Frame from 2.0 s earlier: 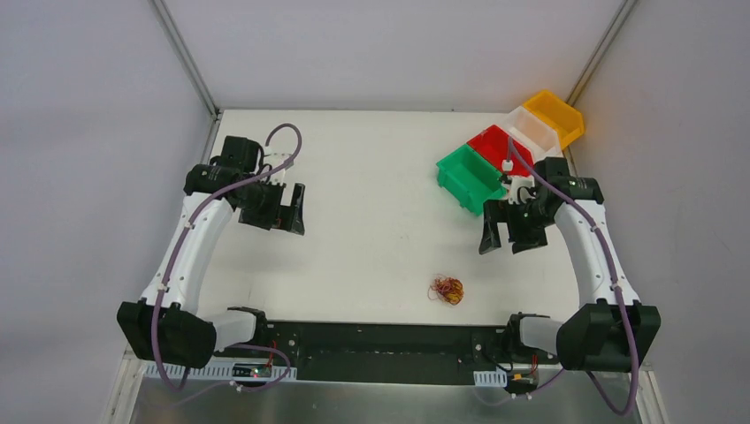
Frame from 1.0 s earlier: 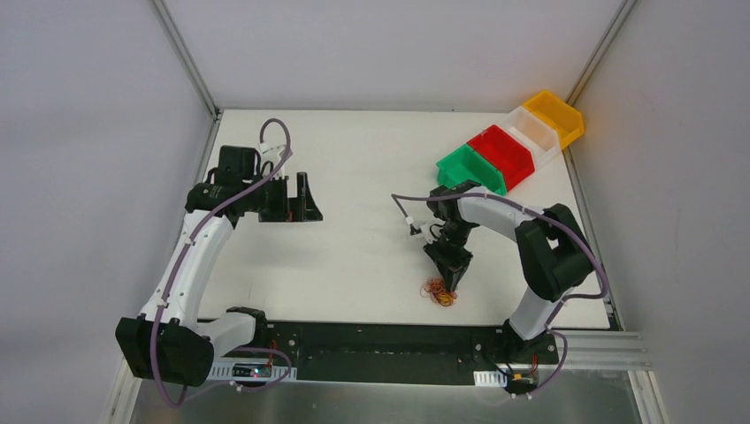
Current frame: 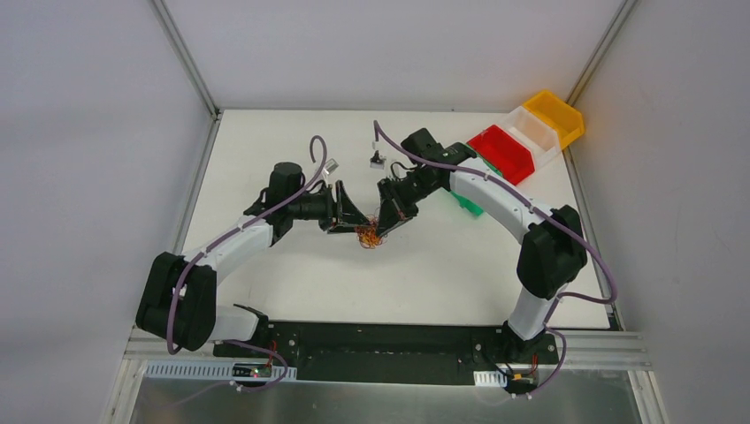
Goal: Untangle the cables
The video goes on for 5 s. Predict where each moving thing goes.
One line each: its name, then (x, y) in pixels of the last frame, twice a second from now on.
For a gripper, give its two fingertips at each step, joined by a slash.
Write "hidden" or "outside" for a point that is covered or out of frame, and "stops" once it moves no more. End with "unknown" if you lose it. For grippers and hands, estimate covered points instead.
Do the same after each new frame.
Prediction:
orange cable: (368, 234) (343, 235) (318, 235) (291, 233) (300, 239) (334, 235) (334, 238) (332, 239) (307, 231) (258, 219) (310, 215)
yellow cable: (369, 237) (378, 236) (387, 235) (373, 228) (383, 244) (387, 235) (387, 236) (381, 234) (328, 211) (279, 206) (326, 203)
red cable: (369, 233) (381, 233) (392, 233) (383, 226) (391, 243) (393, 233) (393, 234) (398, 233) (412, 225) (411, 238) (421, 242)
dark brown cables: (371, 233) (392, 232) (413, 230) (423, 225) (427, 236) (416, 237) (419, 240) (413, 239) (412, 226) (458, 250) (453, 256)
thin pink cable: (369, 234) (380, 234) (391, 234) (381, 227) (389, 244) (391, 233) (392, 234) (398, 234) (426, 229) (465, 247) (460, 251)
thin pink cable: (369, 234) (380, 234) (391, 234) (381, 227) (389, 244) (391, 233) (392, 234) (397, 234) (423, 228) (465, 247) (460, 251)
robot's left gripper: (362, 227)/(369, 222) (317, 218)/(318, 217) (274, 224)/(275, 223) (244, 234)/(245, 233) (262, 232)/(262, 231) (299, 211)/(313, 203) (374, 231)/(387, 225) (381, 240)/(381, 240) (292, 199)/(292, 199) (241, 196)/(242, 195) (307, 193)/(308, 193)
robot's right gripper: (377, 234)/(377, 234) (413, 225)/(413, 225) (464, 220)/(464, 220) (479, 230)/(479, 230) (463, 240)/(463, 240) (438, 236)/(460, 235) (396, 230)/(411, 233) (404, 243)/(404, 243) (454, 230)/(454, 230) (493, 242)/(493, 242) (479, 240)/(491, 241)

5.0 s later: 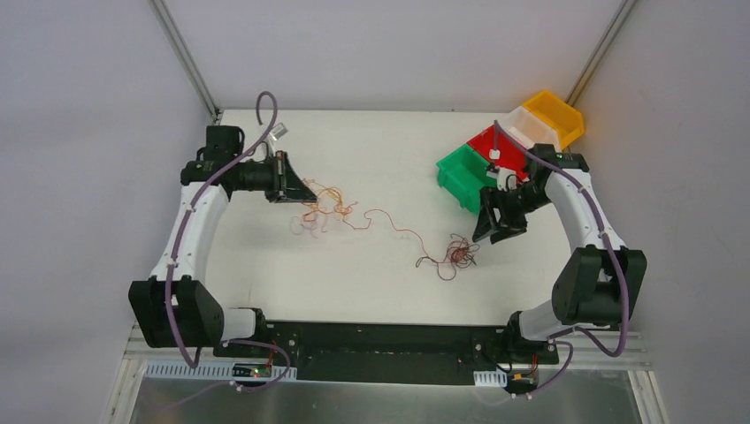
orange cable: (314, 214) (338, 241) (340, 245) (347, 243) (319, 226) (290, 223) (311, 201) (309, 219) stops
yellow cable: (329, 203) (340, 239) (340, 244) (347, 242) (322, 230) (283, 228) (312, 207) (312, 223) stops
red cable: (422, 242) (428, 252) (430, 253) (433, 253) (441, 247) (449, 240) (402, 205) (399, 240) (400, 244) (399, 236) (372, 206)
dark brown cables: (452, 257) (449, 258) (449, 258) (449, 258) (449, 258) (449, 260) (400, 228) (382, 223) (386, 224) (382, 220) (370, 209)
thin pink cable: (459, 252) (454, 253) (454, 253) (454, 253) (453, 254) (452, 255) (404, 231) (387, 228) (389, 229) (395, 228) (414, 231)
thin pink cable: (459, 252) (454, 253) (454, 253) (454, 253) (453, 254) (452, 255) (404, 231) (385, 225) (388, 226) (389, 224) (394, 221)
robot's left gripper: (315, 195)/(315, 195) (325, 241)/(329, 237) (316, 243)/(328, 233) (335, 240)/(336, 239) (271, 218)/(272, 218) (273, 215)/(274, 214) (304, 183)/(304, 182) (324, 206)/(336, 199) (369, 238)/(381, 232) (378, 230)/(378, 229) (295, 157)/(295, 156)
robot's right gripper: (474, 239)/(490, 241) (419, 235)/(439, 233) (357, 244)/(380, 239) (365, 251)/(365, 251) (428, 238)/(428, 238) (440, 222)/(440, 222) (397, 183)/(397, 183) (433, 256)/(449, 248) (392, 232)/(408, 231) (398, 232)/(398, 232) (454, 242)/(454, 242)

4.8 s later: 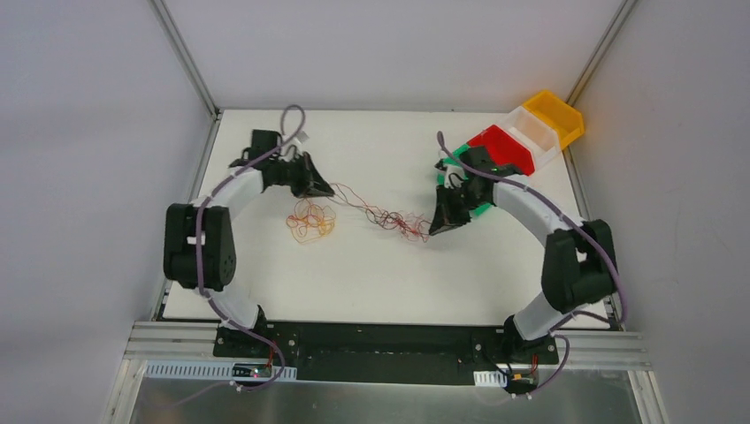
orange cable: (309, 219) (309, 219) (309, 219) (309, 219) (309, 219) (309, 219) (309, 219) (314, 221) (327, 226) (337, 231) (337, 231)
yellow cable: (312, 223) (312, 223) (312, 223) (312, 223) (312, 223) (312, 223) (312, 223) (316, 224) (330, 227) (341, 230) (341, 230)
red cable: (396, 221) (322, 174) (266, 137) (284, 147) (289, 157) (291, 166) (283, 179) (285, 189) (304, 198) (320, 205) (322, 207)
dark brown cables: (375, 213) (361, 201) (342, 188) (307, 172) (303, 174) (304, 176) (302, 187) (303, 196) (312, 202) (320, 207) (320, 209)
thin pink cable: (404, 225) (435, 244) (446, 251) (375, 212) (364, 206) (373, 211) (462, 190) (527, 165) (536, 151) (545, 137) (547, 132)
thin pink cable: (393, 220) (396, 223) (388, 220) (331, 195) (322, 191) (322, 191) (329, 198) (333, 199) stops
robot's left gripper: (333, 192)/(334, 192) (270, 126)/(271, 125) (235, 80)/(236, 80) (248, 79)/(249, 78) (270, 105)/(271, 104) (271, 117)/(272, 116) (253, 148)/(254, 147) (249, 195)/(250, 195) (318, 218)/(318, 218) (315, 201)/(315, 201) (313, 213)/(314, 213)
robot's right gripper: (431, 233)/(431, 233) (471, 251)/(471, 251) (495, 269)/(496, 269) (486, 240)/(490, 240) (404, 211)/(426, 203) (395, 225)/(395, 225) (493, 181)/(493, 181) (565, 137)/(565, 137) (562, 119)/(562, 119) (607, 91)/(607, 91) (616, 60)/(616, 60)

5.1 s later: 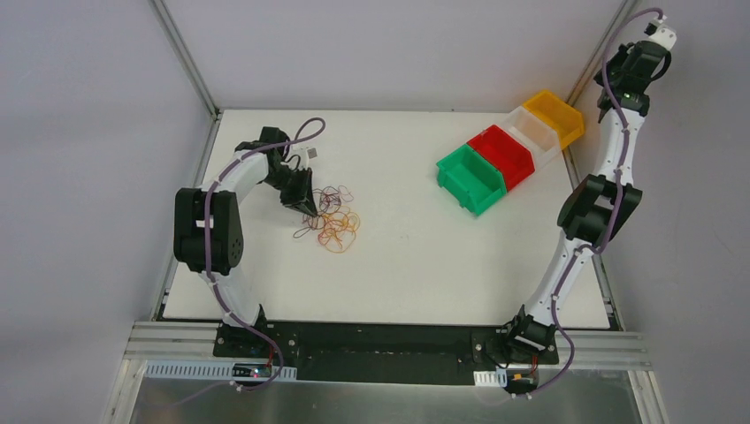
red cable: (322, 207) (324, 207) (325, 207) (325, 207) (325, 207) (325, 207) (325, 211) (325, 213) (316, 212) (297, 204) (304, 196)
dark brown cables: (320, 210) (322, 210) (322, 210) (322, 210) (322, 211) (320, 213) (322, 209) (324, 206) (329, 199) (341, 191) (357, 195)
thin pink cable: (337, 197) (337, 197) (337, 197) (337, 197) (337, 197) (334, 197) (338, 197) (342, 196) (360, 177) (386, 151) (391, 156)
robot's left gripper: (316, 214)/(317, 214) (326, 214)/(327, 214) (327, 215)/(328, 214) (326, 216)/(327, 216) (327, 220)/(327, 219) (326, 224)/(326, 224) (308, 199)/(316, 192) (332, 204)/(341, 197) (313, 209)/(314, 208) (304, 196)/(305, 194) (330, 165)/(344, 162)
robot's right gripper: (608, 67)/(608, 67) (590, 81)/(590, 81) (570, 89)/(583, 95) (455, 124)/(473, 127) (362, 189)/(380, 187) (343, 198)/(353, 195) (354, 203)/(354, 203) (352, 201)/(352, 201) (399, 145)/(399, 145) (426, 124)/(426, 124) (411, 136)/(411, 136)

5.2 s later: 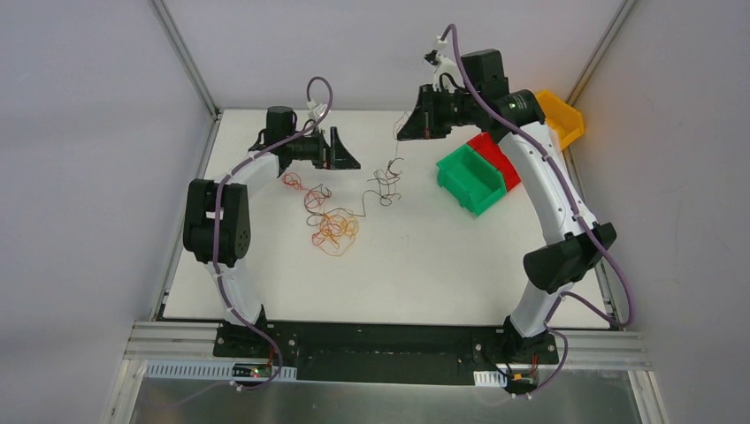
thin pink cable: (393, 158) (380, 167) (379, 166) (379, 164) (381, 160) (390, 155) (407, 145) (406, 131) (428, 115) (471, 97) (498, 106)
robot's left gripper: (348, 163)/(360, 163) (367, 190)/(376, 181) (368, 187)/(373, 181) (365, 192)/(368, 193) (371, 195)/(373, 209) (364, 202)/(364, 203) (364, 175)/(371, 198) (397, 189)/(397, 190) (358, 192)/(358, 193) (340, 211)/(340, 212) (310, 219)/(311, 220)
robot's right gripper: (398, 137)/(398, 137) (382, 149)/(382, 149) (382, 145)/(382, 145) (382, 141)/(382, 141) (380, 142)/(380, 142) (398, 123)/(398, 123) (406, 117)/(406, 117) (403, 117)/(403, 117) (461, 76)/(461, 76) (544, 33)/(544, 33) (621, 15)/(621, 15)

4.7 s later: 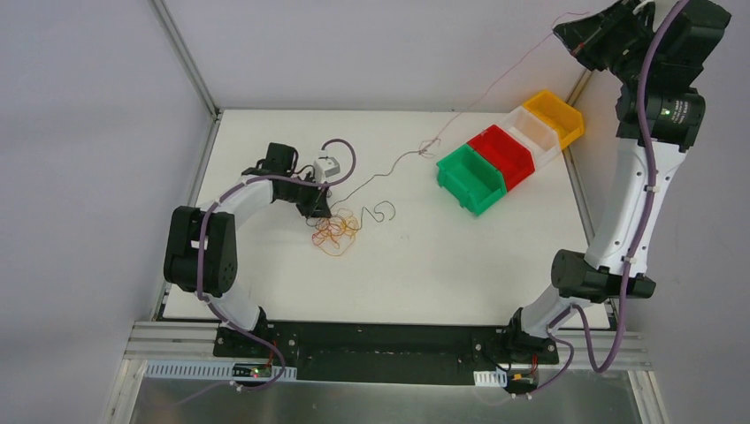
dark brown cables: (357, 199) (349, 204) (328, 225) stops
thin pink cable: (486, 91) (504, 113) (640, 71) (610, 99) (575, 119) (561, 124) (550, 125) (547, 127) (541, 130) stops
robot's left gripper: (330, 214)/(331, 214) (307, 221)/(308, 222) (301, 224)/(301, 224) (302, 216)/(303, 217) (306, 211)/(310, 215) (305, 209)/(313, 216) (304, 207)/(313, 214) (303, 206)/(313, 212) (303, 208)/(314, 214) (308, 204)/(319, 210) (308, 204)/(320, 210)
robot's right gripper: (560, 28)/(560, 28) (641, 10)/(641, 10) (694, 9)/(694, 9) (678, 10)/(678, 10) (640, 15)/(640, 15) (638, 13)/(638, 13) (616, 36)/(616, 36) (601, 58)/(601, 58) (568, 100)/(568, 100) (556, 101)/(568, 108) (549, 64)/(573, 73)

